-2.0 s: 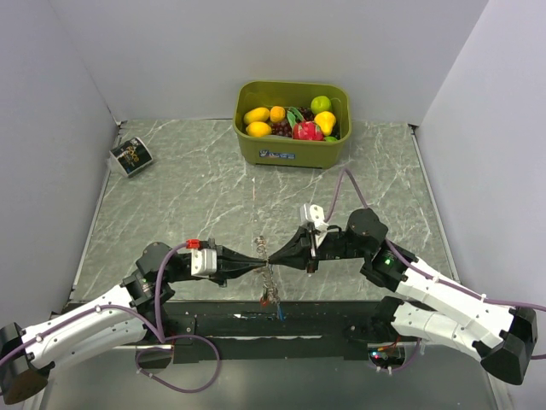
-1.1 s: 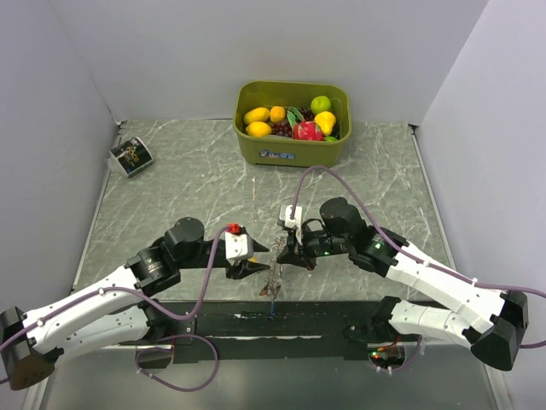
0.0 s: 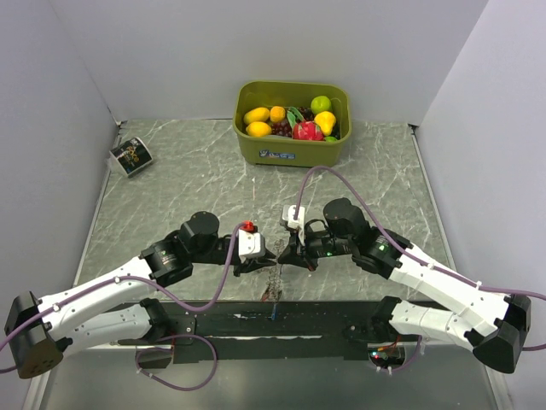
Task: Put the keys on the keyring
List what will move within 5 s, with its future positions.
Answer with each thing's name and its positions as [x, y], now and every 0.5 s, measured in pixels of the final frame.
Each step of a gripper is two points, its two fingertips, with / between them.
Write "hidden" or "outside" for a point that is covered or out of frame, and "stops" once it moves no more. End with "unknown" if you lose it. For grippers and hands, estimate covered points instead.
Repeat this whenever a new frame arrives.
robot's right gripper: [278, 260]/[278, 260] [278, 260]/[278, 260] [277, 260]/[277, 260] [274, 264]/[276, 251] [274, 259]/[279, 241] [280, 262]/[283, 245] [278, 263]/[281, 245] [278, 258]/[278, 257] [278, 259]/[278, 256] [278, 275]/[279, 249] [275, 269]/[275, 257]

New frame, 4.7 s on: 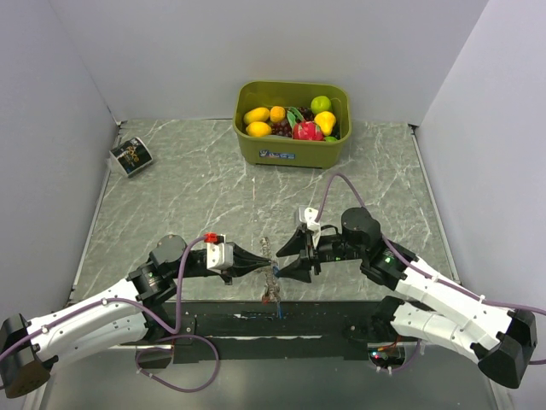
robot's right gripper: [276, 273]/[276, 254] [275, 265]/[275, 261] [275, 262]/[275, 262] [275, 262]/[275, 262] [273, 263]/[273, 263] [274, 263]/[274, 262] [277, 261]/[277, 259] [283, 268]/[286, 243] [278, 271]/[278, 251] [274, 265]/[274, 259] [274, 264]/[274, 264]

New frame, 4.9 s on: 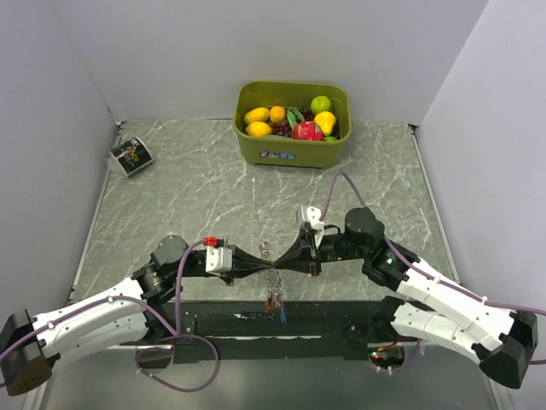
robot's right gripper: [274, 264]/[274, 264] [277, 261]/[277, 261] [278, 262]/[278, 262] [278, 263]/[278, 263] [280, 261]/[280, 255] [281, 269]/[283, 252] [280, 263]/[280, 262] [279, 263]/[279, 263] [282, 261]/[283, 257] [280, 263]/[287, 244] [280, 242]/[294, 230]

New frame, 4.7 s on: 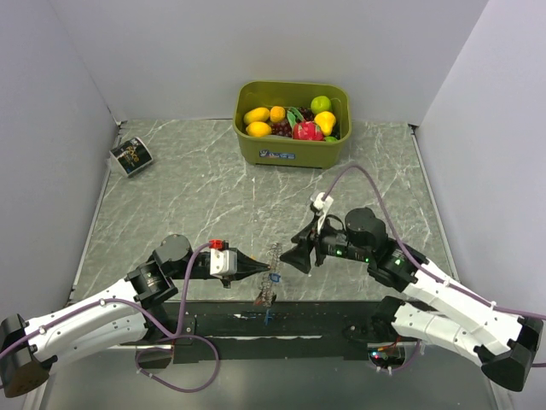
large metal keyring with keys: [270, 277] [270, 277] [270, 277] [270, 277] [269, 277] [271, 275] [269, 271] [270, 268] stops
robot's left gripper: [269, 268]/[269, 268] [269, 267]/[269, 267] [269, 267]/[269, 267] [270, 267]/[270, 267] [270, 267]/[270, 267] [269, 267]/[269, 267] [268, 267]/[268, 267] [265, 248]/[269, 272] [264, 247]/[268, 270] [270, 255]/[272, 275] [270, 250]/[272, 268]
robot's right gripper: [280, 256]/[291, 239] [278, 241]/[291, 233] [276, 243]/[289, 237] [272, 249]/[284, 245] [269, 254]/[277, 251] [270, 249]/[270, 249] [270, 249]/[270, 249] [273, 249]/[273, 249] stops

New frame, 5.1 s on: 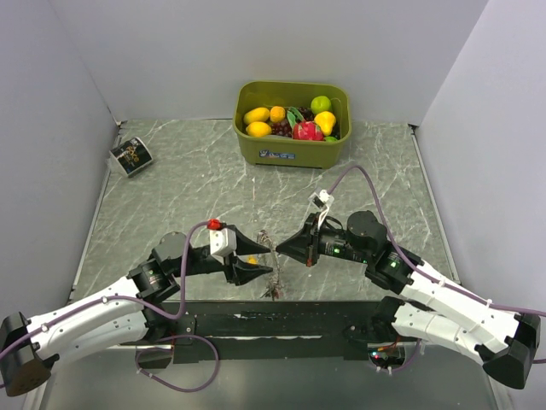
large metal keyring with keys: [270, 265] [276, 268] [277, 268] [269, 270] [269, 271] [270, 270] [268, 268] [269, 268] [271, 270] [274, 273] [278, 277]
robot's left gripper: [269, 250]/[272, 267] [270, 247]/[272, 259] [272, 251]/[274, 260] [276, 255]/[276, 255] [273, 256]/[273, 256] [270, 256]/[270, 256] [269, 257]/[269, 257] [270, 257]/[270, 257] [271, 256]/[271, 256] [271, 259]/[271, 262] [274, 256]/[275, 265]
robot's right gripper: [276, 247]/[276, 247] [276, 251]/[276, 251] [277, 251]/[277, 251] [278, 254]/[278, 254] [279, 254]/[287, 239] [277, 257]/[282, 244] [274, 261]/[278, 248] [272, 262]/[276, 250] [273, 256]/[273, 256] [274, 260]/[274, 260] [277, 262]/[277, 262]

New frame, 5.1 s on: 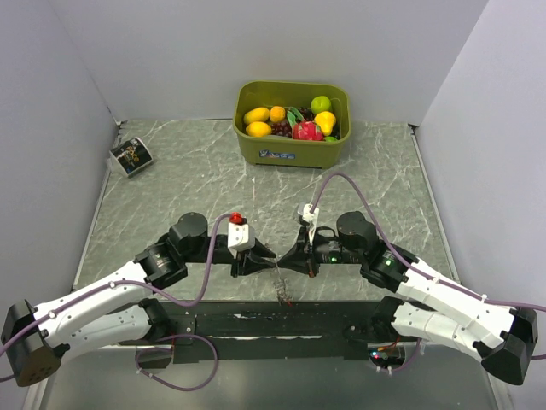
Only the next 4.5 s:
large metal keyring with keys: [278, 278] [276, 273] [275, 281] [275, 279] [274, 270] [265, 272] [264, 268] [247, 256] [225, 254] [222, 256]
robot's left gripper: [275, 256]/[275, 265] [275, 260]/[275, 268] [276, 263]/[276, 268] [276, 266]/[276, 266] [272, 265]/[272, 265] [264, 260]/[264, 260] [263, 258]/[263, 258] [242, 241]/[242, 241] [219, 240]/[219, 240] [212, 241]/[212, 241]
robot's right gripper: [278, 263]/[278, 263] [278, 264]/[278, 264] [278, 265]/[278, 265] [277, 265]/[277, 265] [278, 267]/[287, 238] [281, 266]/[290, 237] [279, 260]/[291, 235] [272, 255]/[289, 237] [259, 253]/[281, 243] [254, 259]/[268, 256]

